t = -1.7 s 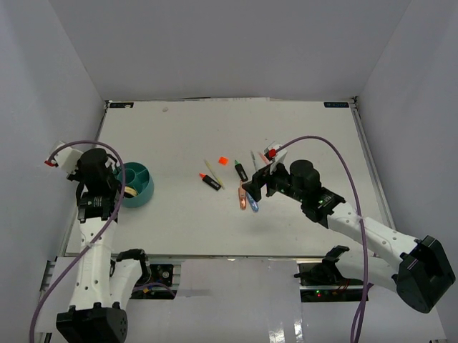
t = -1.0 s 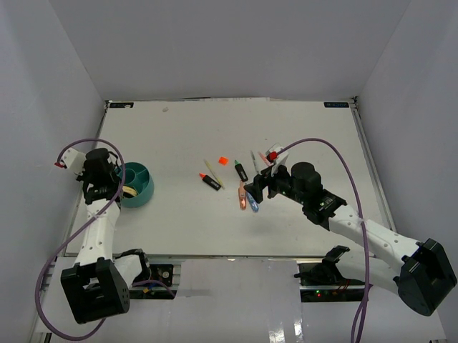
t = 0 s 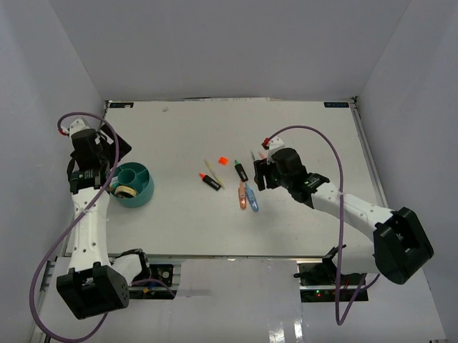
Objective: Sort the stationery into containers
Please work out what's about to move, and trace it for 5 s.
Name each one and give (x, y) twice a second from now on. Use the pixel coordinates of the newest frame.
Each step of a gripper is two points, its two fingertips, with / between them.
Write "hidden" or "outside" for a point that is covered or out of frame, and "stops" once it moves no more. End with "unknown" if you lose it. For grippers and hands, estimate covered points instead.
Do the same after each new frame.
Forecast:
thin pink-orange pen: (266, 162) (266, 162) (266, 162) (267, 159) (269, 151) (244, 159) (241, 162) (209, 156) (145, 146) hidden hidden
robot's left gripper: (106, 158)/(125, 143) (139, 156)/(160, 147) (149, 158)/(170, 151) (153, 158)/(173, 151) (187, 156)/(205, 149) (221, 150)/(238, 143) (235, 150)/(237, 149) (218, 142)/(219, 141) (116, 144)/(117, 142) (102, 165)/(103, 164) (103, 175)/(117, 161)
robot's right gripper: (255, 179)/(269, 173) (270, 171)/(282, 167) (276, 178)/(285, 175) (276, 172)/(277, 171) (276, 165)/(277, 164) (249, 172)/(250, 171) (245, 171)/(246, 170) (238, 179)/(252, 163) (241, 184)/(254, 168) (243, 186)/(257, 170) (245, 184)/(262, 171)

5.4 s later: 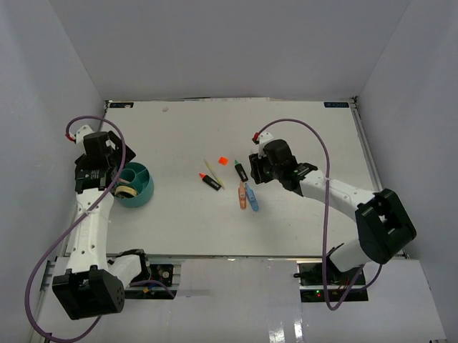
thin grey-green pen: hidden hidden hidden (252, 154) (234, 159) (229, 163) hidden hidden hidden hidden (120, 178)
robot's left gripper: (106, 169)/(126, 152) (124, 156)/(144, 143) (140, 157)/(158, 145) (180, 159)/(196, 149) (212, 150)/(229, 143) (225, 151)/(229, 149) (219, 146)/(220, 146) (127, 147)/(128, 146) (105, 159)/(107, 157) (106, 167)/(114, 159) (105, 162)/(126, 147)
robot's right gripper: (251, 175)/(260, 171) (255, 179)/(263, 177) (258, 178)/(260, 177) (258, 172)/(259, 171) (242, 175)/(243, 175) (237, 177)/(238, 177) (229, 183)/(243, 169) (233, 187)/(248, 173) (234, 190)/(249, 176) (232, 194)/(247, 180) (220, 178)/(234, 166)

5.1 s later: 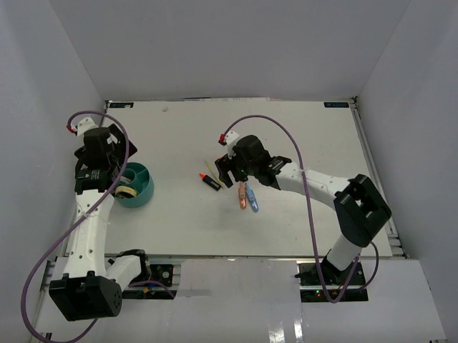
thin yellow pen: (214, 174) (214, 174) hidden (218, 165) (216, 164) (204, 162) (191, 160) (135, 169) (119, 175) stops
robot's left gripper: (106, 159)/(127, 144) (132, 159)/(153, 148) (144, 161)/(164, 151) (180, 166)/(198, 157) (202, 159)/(215, 152) (215, 157)/(217, 155) (191, 148)/(193, 148) (107, 151)/(109, 149) (106, 164)/(107, 163) (102, 172)/(117, 157) (122, 151)/(142, 139)
robot's right gripper: (219, 179)/(233, 167) (216, 179)/(224, 173) (218, 177)/(221, 175) (229, 180)/(230, 179) (224, 175)/(225, 174) (223, 174)/(224, 173) (223, 184)/(238, 168) (235, 189)/(251, 174) (240, 190)/(257, 175) (241, 193)/(258, 179) (245, 193)/(264, 182)

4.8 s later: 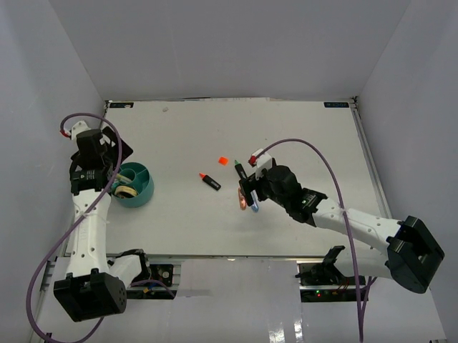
translucent blue correction tape: (252, 198) (252, 198) (252, 198) (253, 196) (252, 197) (251, 199) (251, 198) (250, 198) (251, 188) (251, 175) (246, 171)
robot's left gripper: (104, 163)/(124, 147) (157, 152)/(176, 145) (177, 162)/(195, 157) (183, 168)/(200, 163) (188, 170)/(205, 165) (190, 173)/(206, 168) (190, 174)/(206, 169) (190, 174)/(206, 169) (197, 180)/(213, 174) (213, 186)/(226, 179) (228, 192)/(241, 184)
robot's right gripper: (241, 190)/(259, 177) (249, 201)/(267, 192) (253, 205)/(264, 201) (258, 208)/(266, 204) (264, 208)/(266, 208) (261, 211)/(270, 206) (257, 210)/(264, 202) (258, 209)/(261, 205) (260, 201)/(264, 197) (256, 186)/(260, 183) (249, 177)/(253, 173)

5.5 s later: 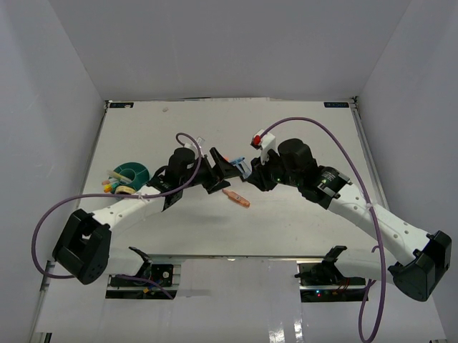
robot's left gripper: (230, 183)/(242, 172) (228, 178)/(239, 167) (227, 176)/(239, 166) (224, 172)/(237, 164) (217, 168)/(233, 161) (207, 149)/(225, 148) (227, 158)/(234, 158) (229, 159)/(232, 158) stops
robot's right gripper: (247, 179)/(251, 176) (247, 180)/(250, 176) (246, 181)/(249, 178) (244, 180)/(247, 176) (243, 179)/(247, 175) (243, 174)/(246, 169) (239, 174)/(242, 169) stops

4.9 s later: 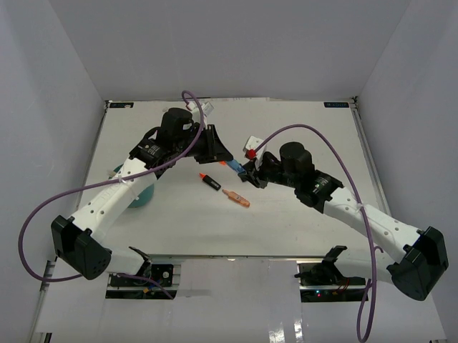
translucent blue correction tape: (235, 166) (235, 164) (234, 164) (229, 162) (179, 155) (146, 174) (139, 184) stops
robot's left gripper: (231, 159)/(234, 158) (230, 157)/(233, 157) (230, 155)/(232, 155) (227, 157)/(230, 157) (178, 145)/(181, 144) (138, 170)/(142, 169) (136, 177)/(139, 176) (132, 180)/(142, 176) (133, 172)/(153, 163) (139, 161)/(162, 154) (140, 161)/(163, 155)
robot's right gripper: (237, 173)/(239, 168) (237, 171)/(239, 166) (236, 171)/(239, 166) (232, 171)/(240, 153) (243, 191)/(255, 169) (246, 197)/(258, 178) (244, 200)/(257, 181) (243, 204)/(255, 187) (240, 205)/(253, 188) (240, 208)/(251, 195) (242, 211)/(251, 199)

